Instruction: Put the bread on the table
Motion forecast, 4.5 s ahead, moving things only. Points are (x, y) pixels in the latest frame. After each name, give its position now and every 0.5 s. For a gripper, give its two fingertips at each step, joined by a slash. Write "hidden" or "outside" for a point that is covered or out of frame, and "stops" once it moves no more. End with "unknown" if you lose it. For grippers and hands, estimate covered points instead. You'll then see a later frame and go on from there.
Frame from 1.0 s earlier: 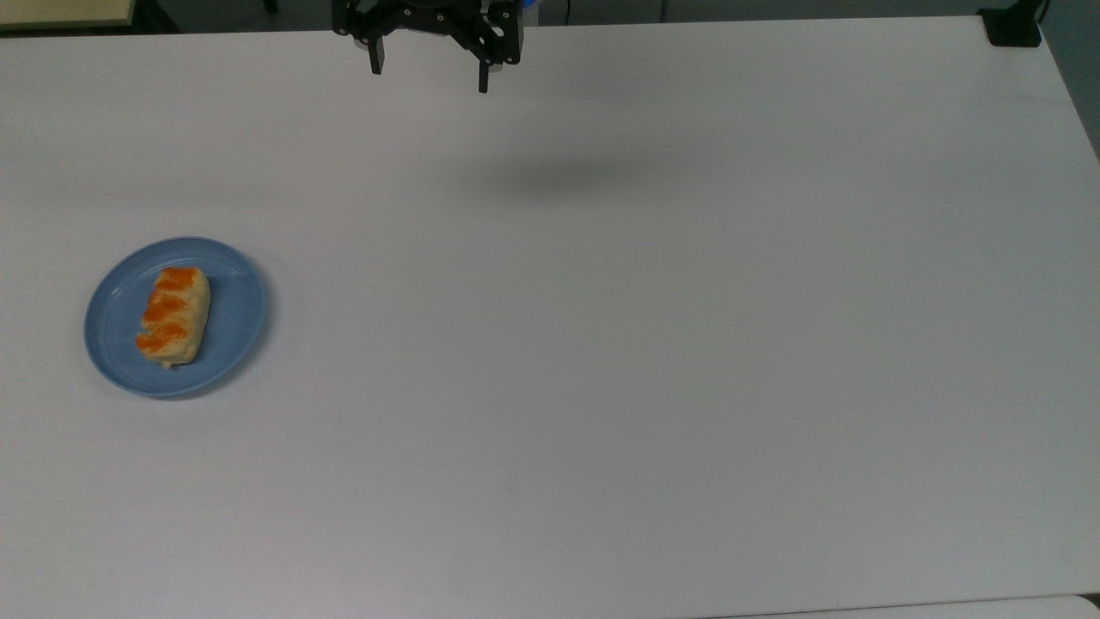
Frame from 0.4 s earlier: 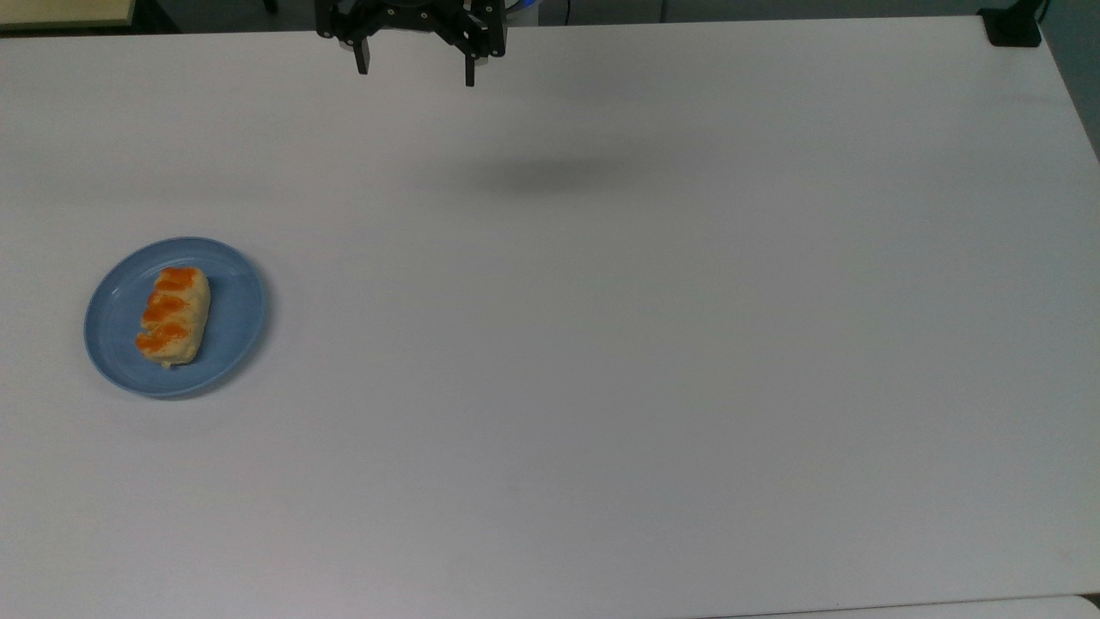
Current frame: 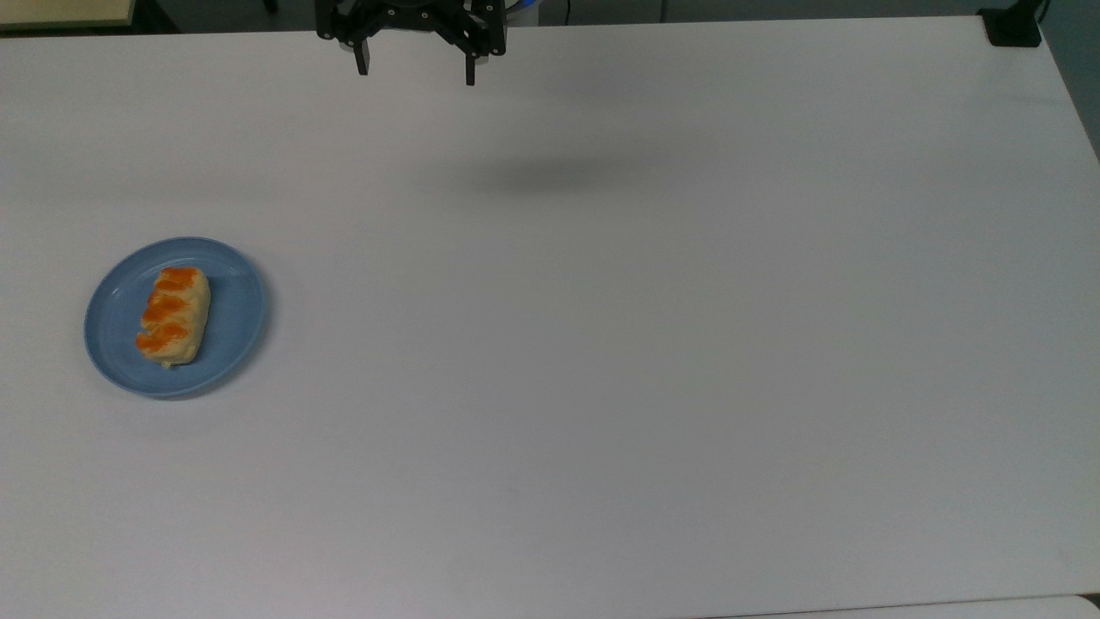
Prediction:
toasted bread loaf: (174, 316) (174, 316) (174, 316) (174, 316) (171, 317) (176, 318) (222, 320) (342, 336) (366, 334) (366, 334)
gripper: (367, 65)/(465, 74) (235, 101)/(332, 106) (116, 225)/(197, 242) (121, 271)/(196, 290) (134, 285)/(205, 304) (157, 310)/(184, 318) (227, 309)/(244, 312) (336, 325)/(370, 330) (333, 298)/(415, 310) (408, 112)/(504, 122)

